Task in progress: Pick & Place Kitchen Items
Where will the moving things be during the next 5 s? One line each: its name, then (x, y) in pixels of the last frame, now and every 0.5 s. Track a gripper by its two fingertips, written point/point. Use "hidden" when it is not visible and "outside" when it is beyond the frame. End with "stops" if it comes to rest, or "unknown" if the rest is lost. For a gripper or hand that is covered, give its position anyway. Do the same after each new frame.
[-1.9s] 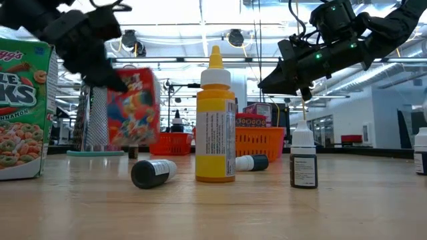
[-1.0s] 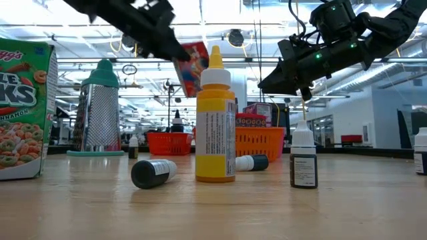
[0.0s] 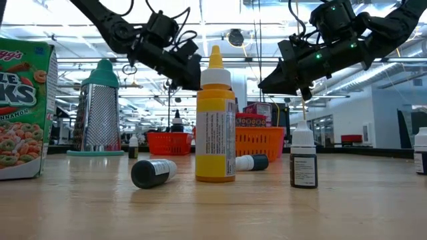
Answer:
dark dropper bottle with white cap: (423, 151) (423, 151) (423, 151) (423, 151) (423, 151) (423, 151) (423, 151) (423, 151) (423, 151) (422, 151) (410, 143)
robot's left gripper: (211, 90)/(214, 89) (207, 100)/(210, 100) (206, 103)/(209, 104) (203, 104)/(209, 105) (202, 104)/(209, 105) (194, 94)/(201, 94) (188, 92)/(191, 88) (192, 86)/(194, 81) stops
robot's right gripper: (260, 86)/(263, 90) (260, 86)/(263, 90) (260, 87)/(264, 91) (261, 88)/(264, 92) (261, 89)/(264, 92) (280, 72)/(279, 77) (336, 79)/(328, 85) (395, 104)/(383, 113) (421, 105)/(404, 115) (425, 126)/(407, 133) (420, 147)/(405, 151)

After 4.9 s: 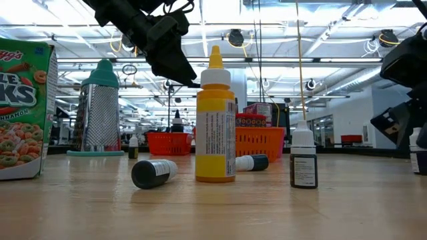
dark dropper bottle with white cap: (420, 151) (373, 113) (325, 75) (278, 37) (257, 33) (240, 33) (238, 31) (238, 33) (231, 39) (192, 60) (175, 85)
robot's left gripper: (192, 85)/(195, 78) (194, 83)/(197, 77) (210, 61)/(213, 50) (215, 51)/(218, 38) (223, 44)/(226, 31) (236, 41)/(240, 26) (240, 44)/(242, 35) (240, 38)/(241, 35) (235, 47)/(237, 45) (192, 66)/(194, 65) (174, 88)/(176, 88)
robot's right gripper: (423, 143)/(406, 148) (396, 124)/(387, 128) (317, 51)/(313, 56) (275, 31)/(273, 34) (252, 26)/(252, 30) (236, 29)/(236, 32) (234, 26)/(234, 30) (234, 28)/(234, 32) (235, 34)/(235, 40) (237, 43)/(238, 49) (239, 36)/(238, 42)

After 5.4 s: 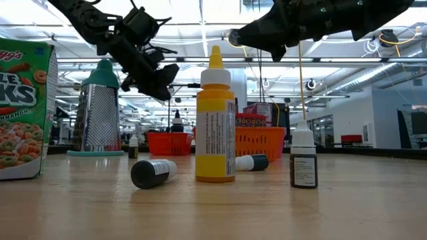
dropper bottle with yellow-marked label: (133, 147) (133, 147) (133, 147) (133, 147) (134, 147) (134, 147) (134, 147) (135, 147) (145, 137) (161, 112) (167, 101)
robot's left gripper: (167, 99)/(170, 98) (163, 100)/(173, 99) (161, 111)/(166, 108) (154, 115)/(157, 114) (143, 136)/(148, 135) (138, 144)/(143, 143) (143, 140)/(144, 140) (145, 139)/(145, 138) (152, 133)/(152, 133) (173, 99)/(173, 99) (167, 92)/(167, 92)

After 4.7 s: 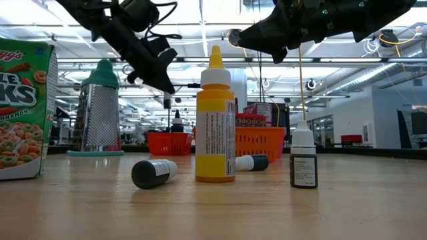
orange plastic basket: (239, 144) (239, 144) (239, 144) (239, 144) (239, 144) (239, 144) (234, 141) (229, 140) (231, 144) stops
robot's left gripper: (174, 92)/(174, 92) (168, 91)/(168, 91) (172, 101)/(174, 100) (181, 100)/(185, 97) (201, 82)/(202, 77) (204, 75)/(205, 70) (208, 68)/(208, 62) stops
robot's right gripper: (240, 38)/(239, 44) (240, 36)/(239, 42) (240, 37)/(239, 43) (240, 38)/(239, 44) (250, 45)/(247, 51) (273, 100)/(266, 103) (270, 150)/(262, 149) (264, 146)/(257, 146) (269, 139)/(261, 140) (273, 149)/(263, 149) (267, 150)/(257, 149)

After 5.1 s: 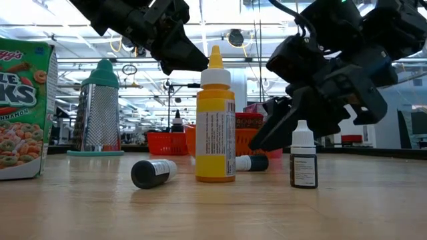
dark green dropper bottle: (248, 163) (250, 162) (255, 141) (252, 61) (246, 41) (241, 24) (240, 23) (239, 21) (239, 22) (240, 25) (239, 26)
robot's left gripper: (208, 69)/(208, 63) (208, 69)/(208, 63) (208, 69)/(208, 63) (217, 49)/(218, 42) (224, 29)/(225, 19) (225, 22)/(226, 13) (224, 23)/(226, 13) (231, 19)/(233, 10) (236, 22)/(238, 13) (239, 23)/(240, 21) (238, 22)/(239, 20)
robot's right gripper: (266, 149)/(256, 148) (257, 172)/(249, 169) (264, 150)/(260, 150) (252, 58)/(250, 60) (242, 30)/(242, 32) (238, 27)/(239, 28) stops

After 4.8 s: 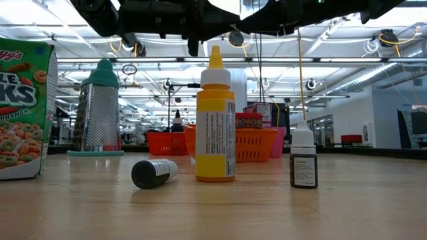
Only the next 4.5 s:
dark green dropper bottle: (240, 26) (238, 27) (215, 48) (191, 69) (175, 90) (173, 99) hidden hidden hidden hidden
robot's left gripper: (238, 23)/(239, 20) (235, 21)/(235, 19) (227, 27)/(228, 25) (191, 66)/(193, 65) (173, 84)/(174, 84) (173, 97)/(175, 96) (173, 97)/(183, 95) (194, 70)/(199, 63) (185, 59)/(178, 46) (181, 25)/(165, 4)
robot's right gripper: (237, 27)/(238, 28) (238, 30)/(239, 31) (241, 42)/(244, 43) (248, 53)/(250, 55) stops

